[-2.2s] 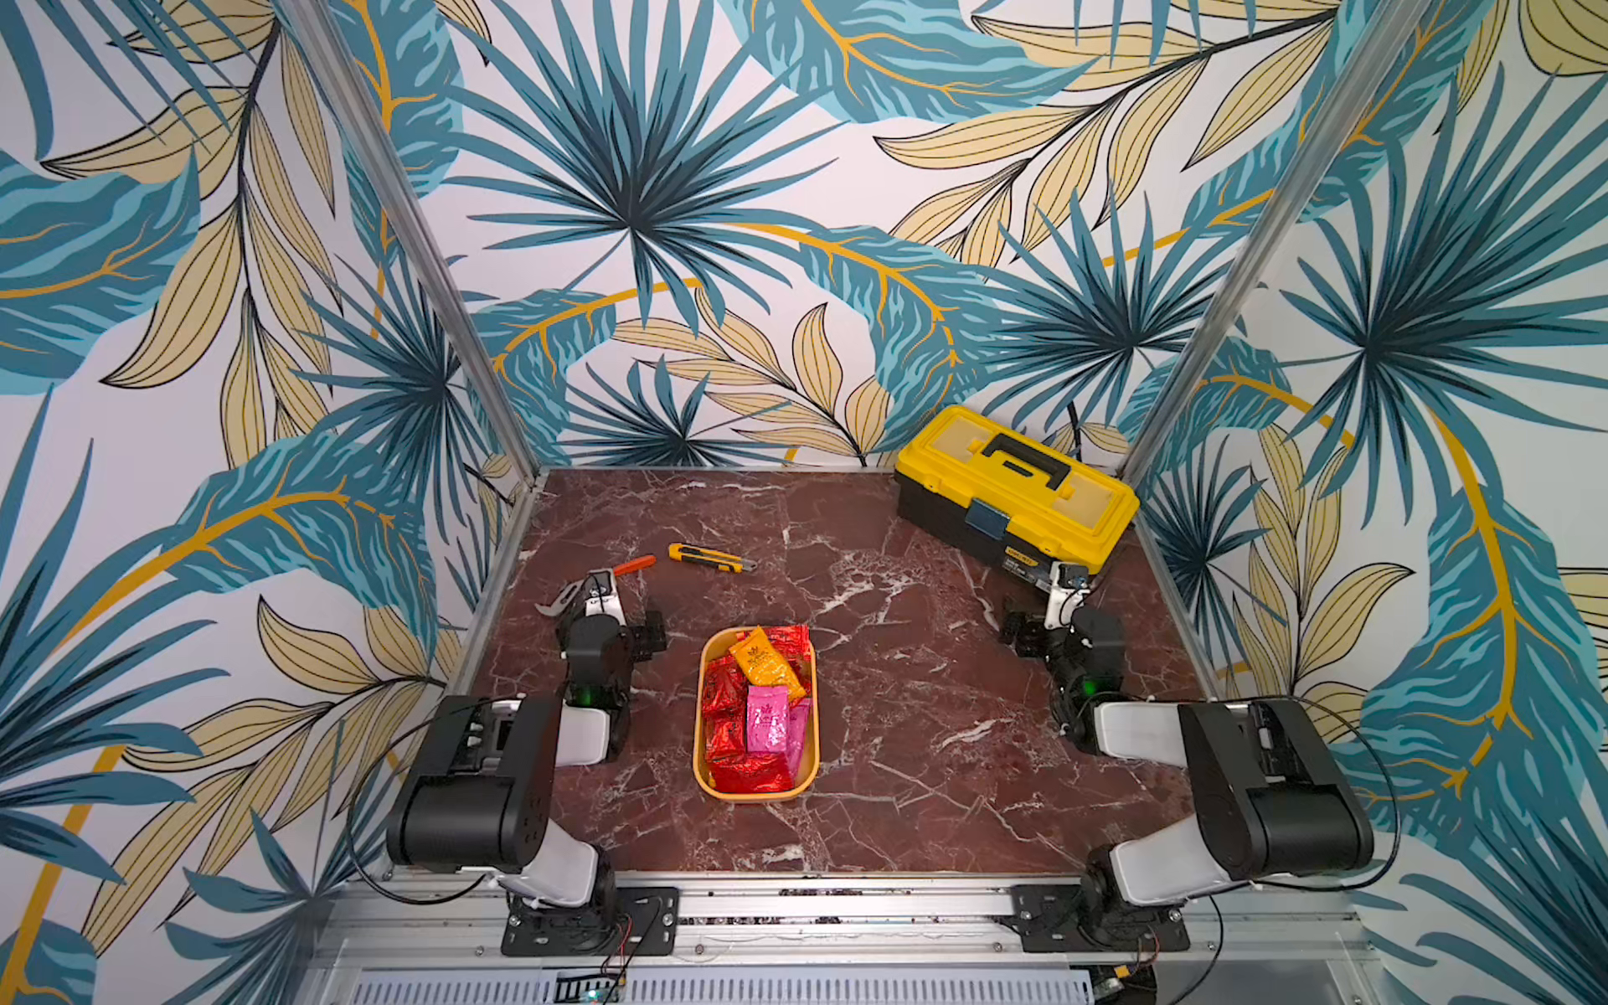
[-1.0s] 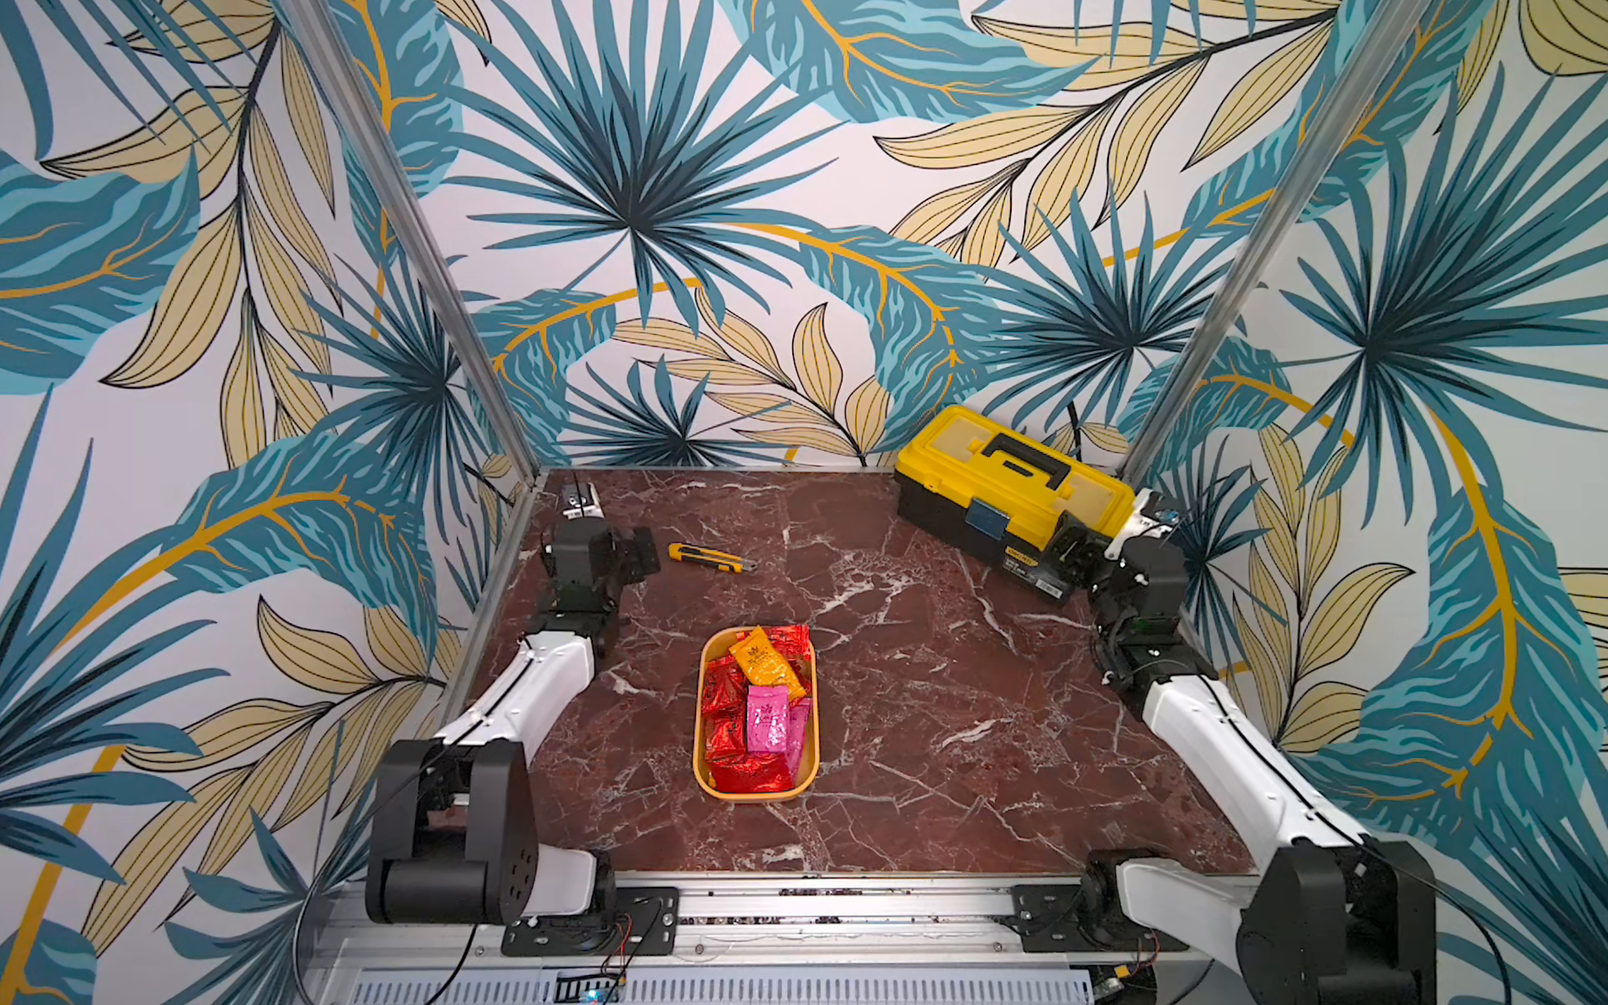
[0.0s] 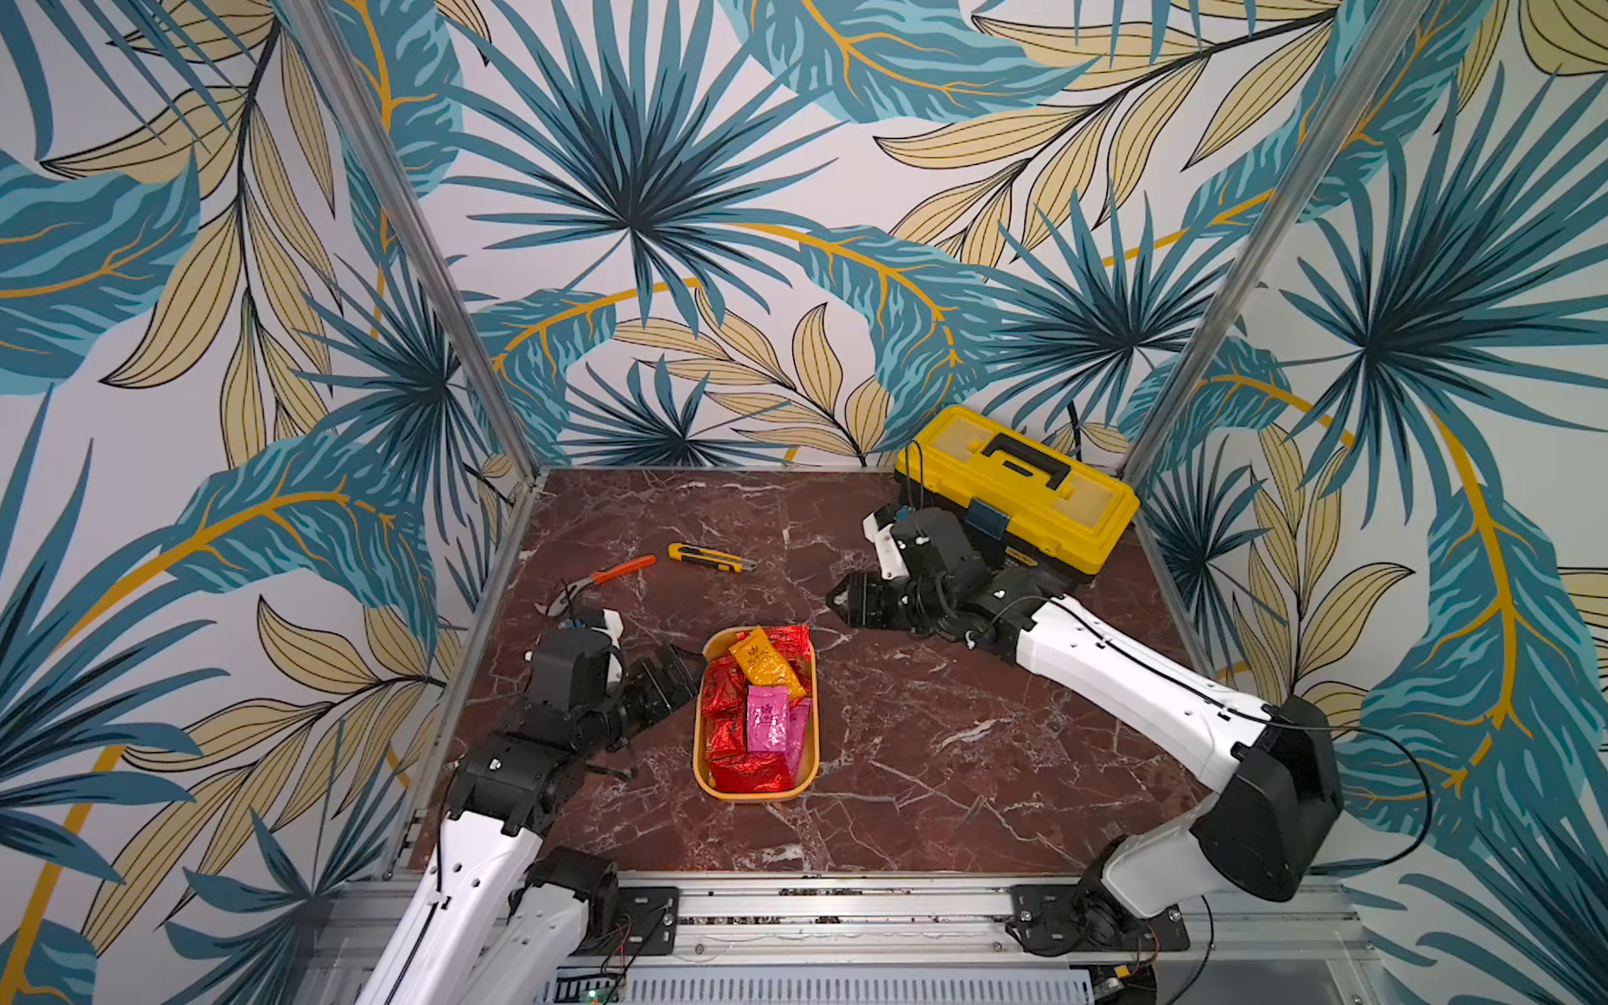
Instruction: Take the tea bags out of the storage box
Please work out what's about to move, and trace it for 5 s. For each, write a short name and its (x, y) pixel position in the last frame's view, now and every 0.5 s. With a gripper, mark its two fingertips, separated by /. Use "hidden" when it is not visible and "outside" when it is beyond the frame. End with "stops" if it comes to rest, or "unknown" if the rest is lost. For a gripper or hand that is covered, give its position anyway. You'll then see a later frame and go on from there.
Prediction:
red tea bag: (749, 771) (749, 771) (749, 771) (749, 771) (749, 771) (749, 771) (768, 738) (822, 661) (938, 627) (942, 623) (921, 617)
left gripper: (701, 683)/(678, 653) (707, 699)/(684, 675) (711, 693)/(686, 671) (711, 693)/(686, 671) (712, 693)/(687, 671) (713, 693)/(688, 671) (734, 674)/(710, 650) (786, 626)/(764, 598) (883, 650)/(866, 620) (927, 671)/(909, 643) (861, 639)/(841, 608)
right gripper: (829, 606)/(837, 588) (782, 708)/(790, 691) (777, 758)/(787, 747) (779, 766)/(788, 759) (779, 766)/(787, 761) (779, 766)/(785, 763) (801, 738)/(805, 735) (862, 673)/(864, 668) (966, 649)/(968, 644) (970, 641)/(972, 636) (950, 633)/(952, 628)

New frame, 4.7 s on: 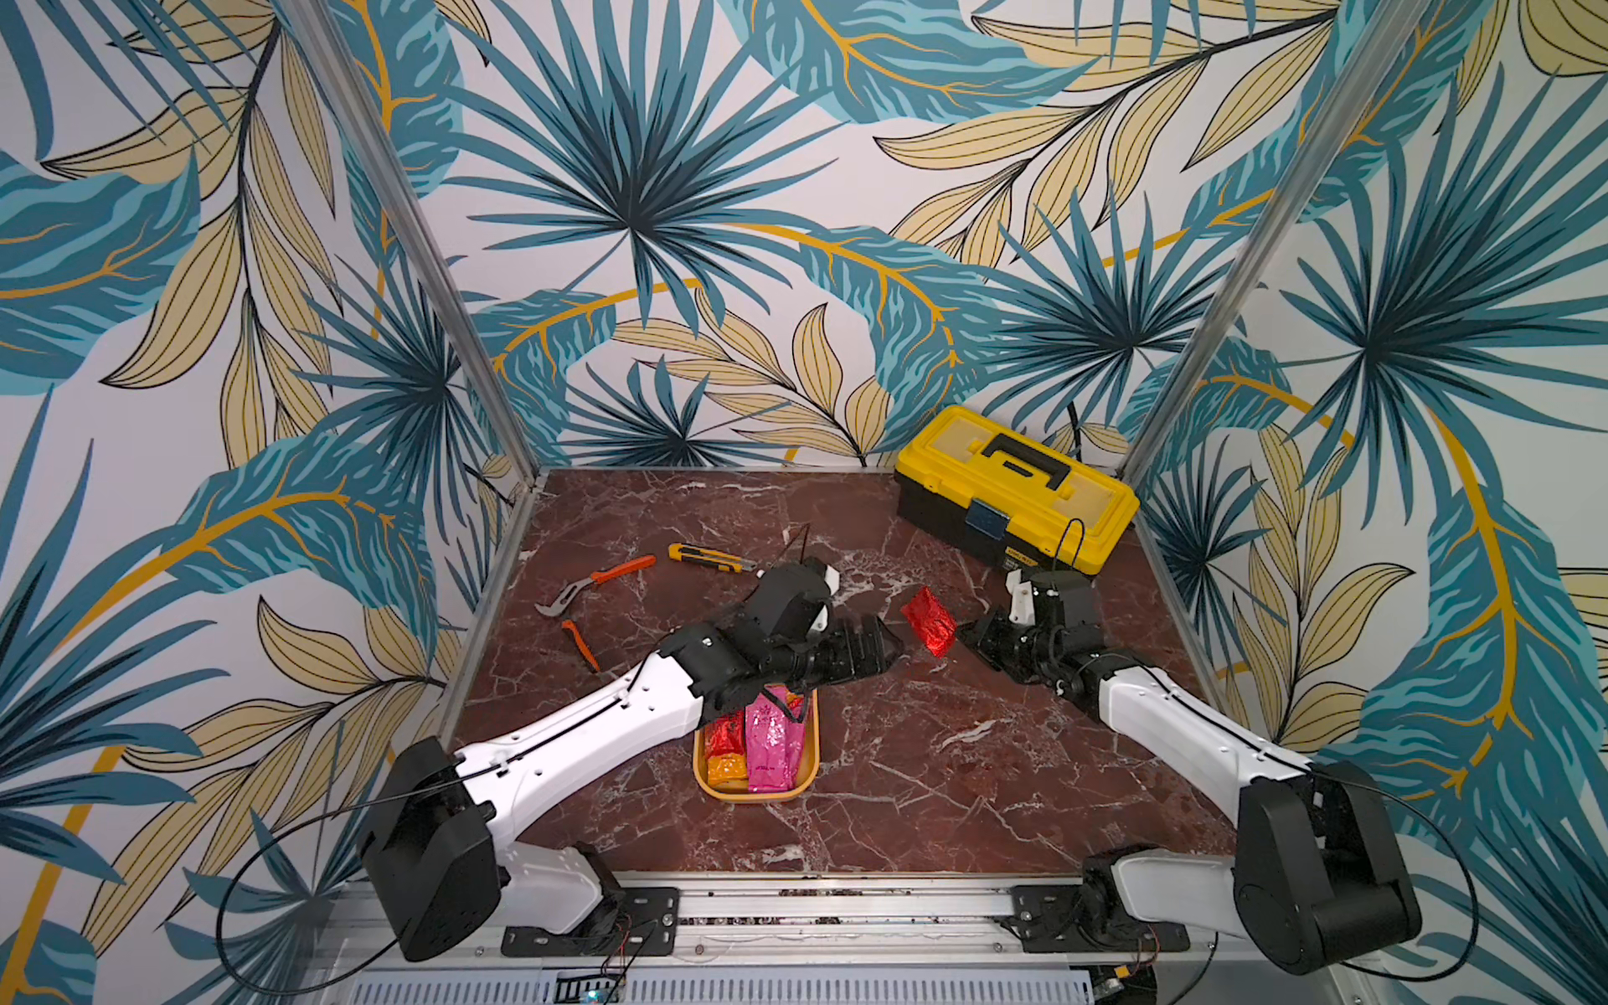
red tea bag: (927, 621) (915, 616) (900, 619) (902, 638) (902, 641) hidden hidden hidden hidden hidden hidden
left gripper: (900, 653)/(884, 621) (832, 633)/(809, 603) (799, 646)/(774, 621) (797, 648)/(772, 625) (781, 651)/(756, 628) (742, 661)/(717, 635) (719, 683)/(694, 661) (719, 693)/(694, 675) stops
right gripper: (957, 636)/(960, 631) (943, 630)/(945, 625) (927, 630)/(930, 624) (927, 653)/(934, 641) (921, 658)/(935, 633) (850, 663)/(859, 640) (789, 685)/(795, 664) (774, 696)/(779, 678) (772, 696)/(777, 681) (769, 700)/(774, 687) (767, 703)/(772, 695)

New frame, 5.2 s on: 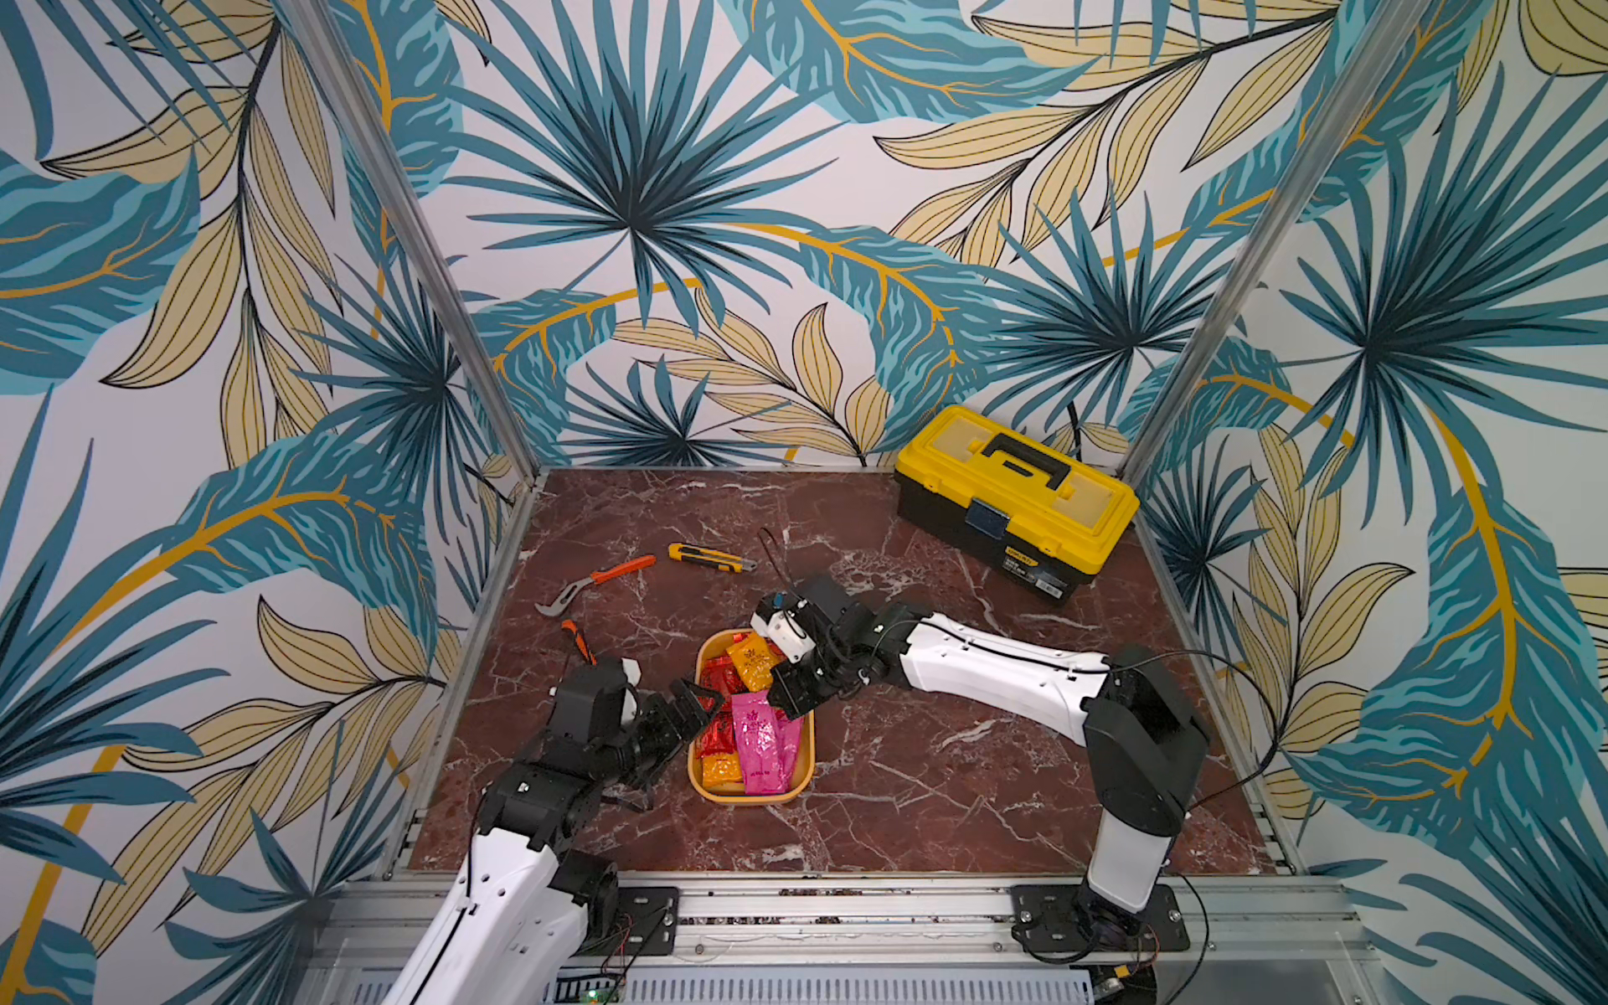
pink tea bag: (756, 736) (754, 729) (769, 686) (862, 628) (898, 657) (935, 685) stops
left gripper: (721, 701)/(696, 681) (721, 701)/(696, 681) (731, 666)/(706, 638) (801, 643)/(774, 618) (807, 643)/(780, 618) (813, 643)/(785, 618) (782, 653)/(756, 628) (743, 666)/(717, 641) (703, 678)/(678, 653) (694, 714)/(671, 688) (686, 719)/(663, 693)
right gripper: (766, 703)/(771, 698) (764, 696)/(769, 691) (784, 656)/(786, 651) (892, 603)/(895, 598) (934, 636)/(938, 630) (976, 669)/(981, 662) (932, 669)/(935, 656) (865, 660)/(866, 641) (799, 651)/(796, 626) (769, 716)/(749, 686) (761, 721)/(734, 691)

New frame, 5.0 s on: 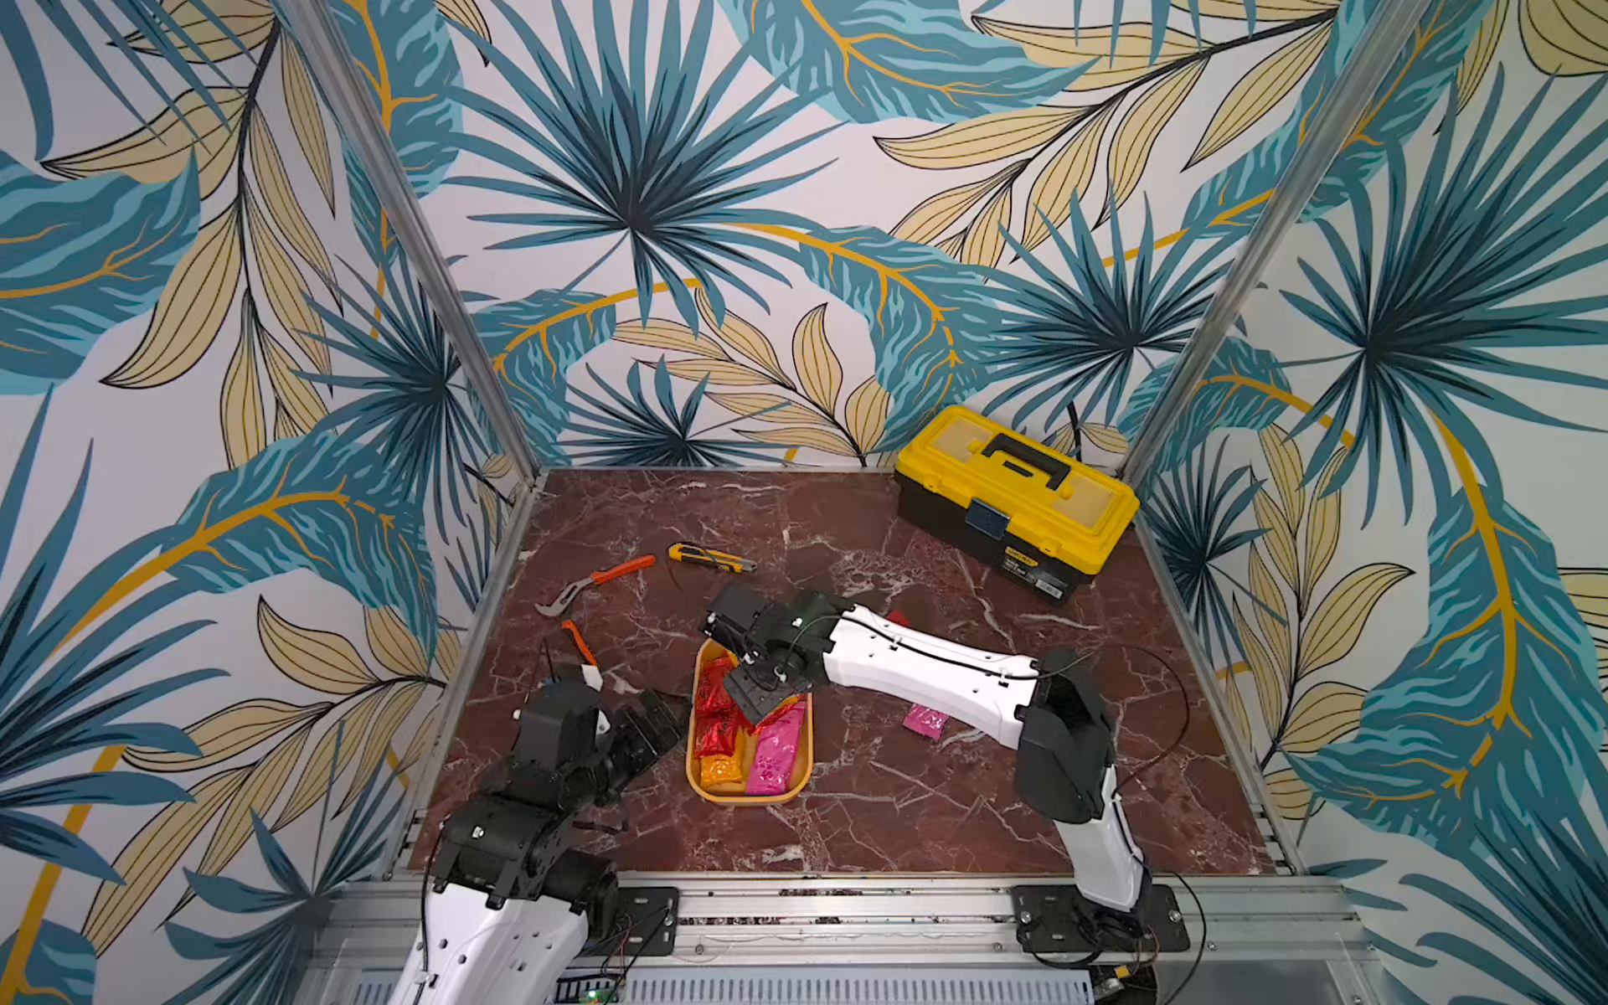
orange tea bag: (761, 673) (763, 680) (764, 684) (764, 686) (764, 686) (764, 684) (824, 657) (948, 650) (1013, 665) stops
left gripper: (686, 719)/(663, 693) (682, 729)/(661, 702) (681, 731)/(661, 706) (681, 731)/(661, 706) (682, 730)/(662, 704) (688, 722)/(666, 696) (733, 682)/(709, 654) (820, 657)/(798, 628) (842, 649)/(820, 621) (796, 638)/(771, 613) (776, 653)/(751, 631)
right gripper: (761, 721)/(734, 691) (757, 717)/(729, 691) (753, 715)/(733, 695) (751, 711)/(742, 701) (752, 710)/(744, 702) (756, 704)/(748, 696) (816, 673)/(808, 666) (941, 660)/(932, 653) (1012, 676)/(1001, 671) (1010, 683)/(997, 678) (1018, 686)/(987, 676)

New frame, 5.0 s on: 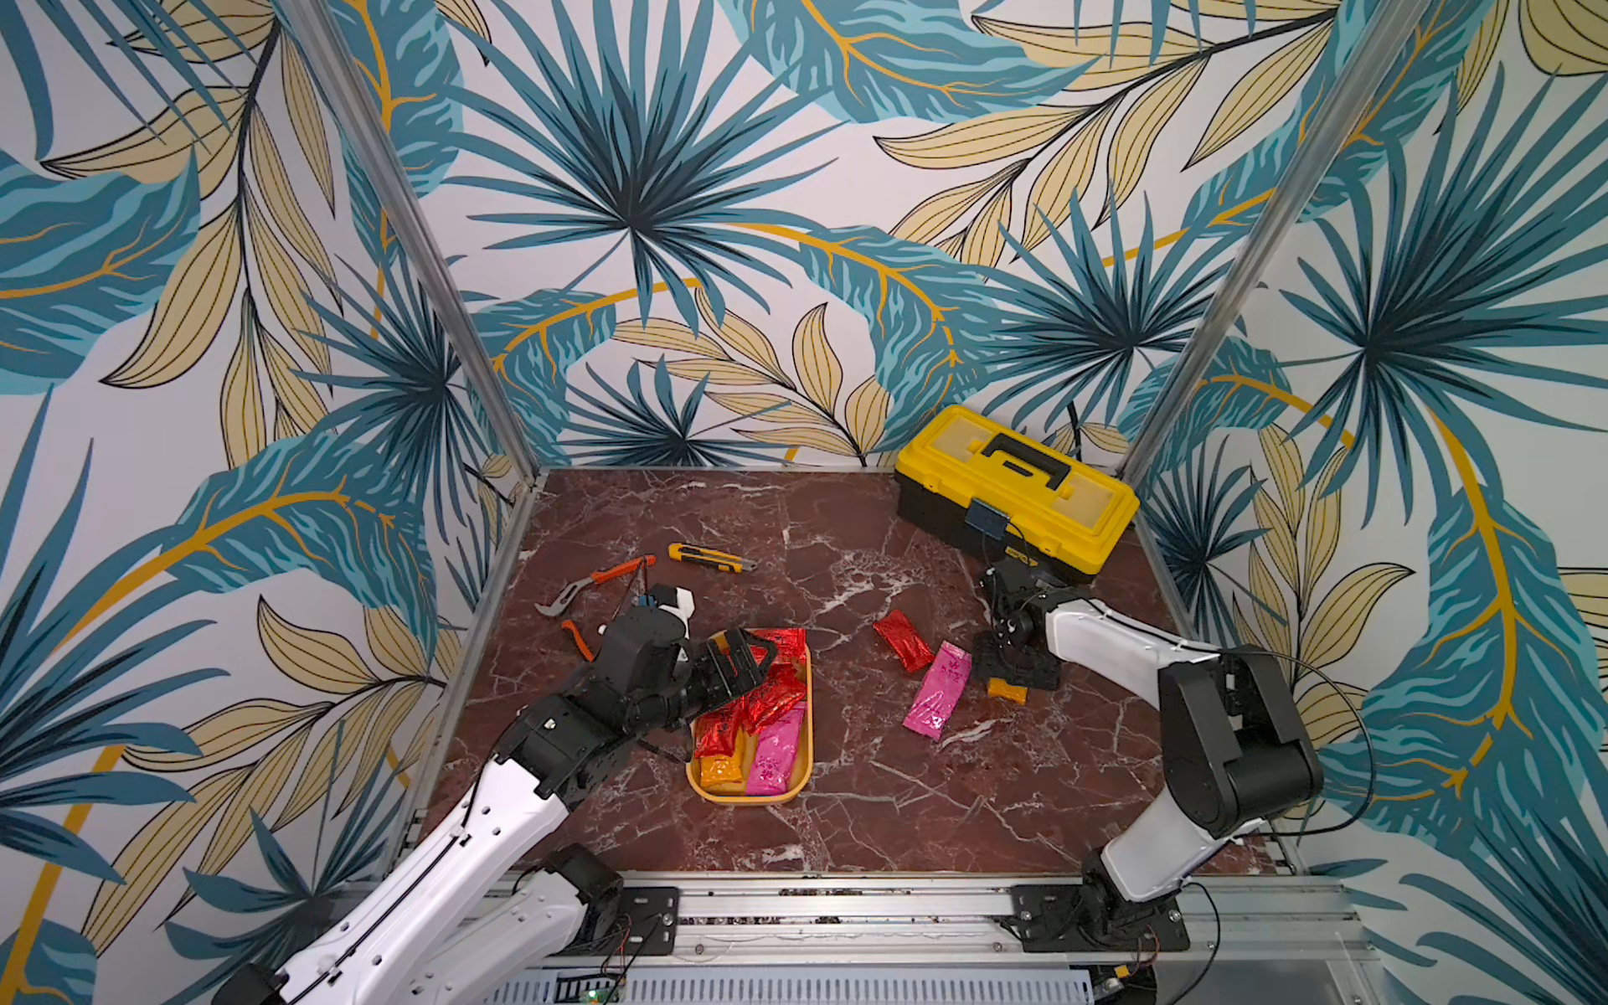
left gripper: (776, 653)/(751, 631) (754, 671)/(729, 646) (734, 676)/(708, 651) (713, 691)/(688, 671) stops
right gripper: (1018, 686)/(987, 676) (1018, 653)/(992, 646) (917, 636)/(912, 606) (819, 633)/(819, 606) (804, 621)/(814, 600) (799, 618)/(812, 603) (795, 622)/(807, 609) (790, 625)/(801, 617) stops

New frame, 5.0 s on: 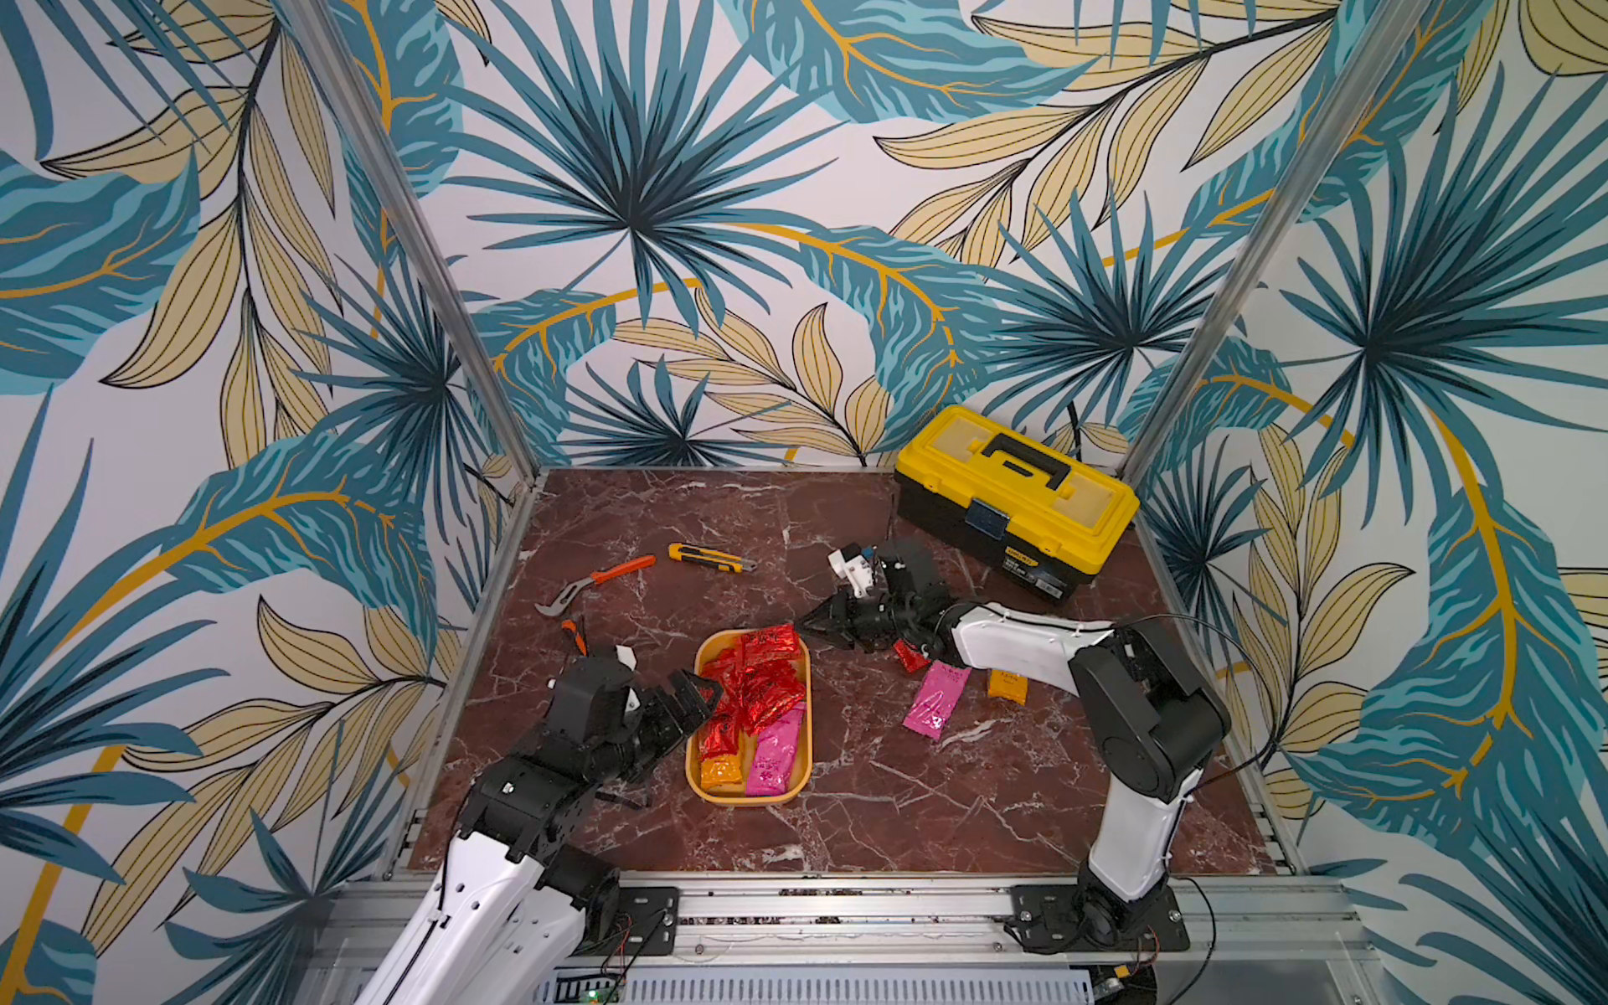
second red tea bag: (766, 646) (801, 607) (888, 579) (926, 615) (935, 611) stops
left gripper: (721, 693)/(694, 673) (740, 682)/(713, 661) (812, 647)/(789, 620) (838, 645)/(815, 617) (819, 653)/(794, 626) (773, 655)/(746, 630) (740, 660)/(714, 633) (714, 670)/(688, 643) (701, 700)/(676, 677) (690, 717)/(668, 694) (687, 722)/(665, 699)
right gripper: (791, 626)/(796, 621) (835, 596)/(837, 590) (926, 576)/(929, 569) (963, 609)/(966, 603) (967, 613)/(975, 600) (974, 605)/(985, 582) (933, 600)/(945, 579) (870, 608)/(880, 589) (770, 651)/(781, 632) (724, 675)/(736, 657) (715, 681)/(725, 663)

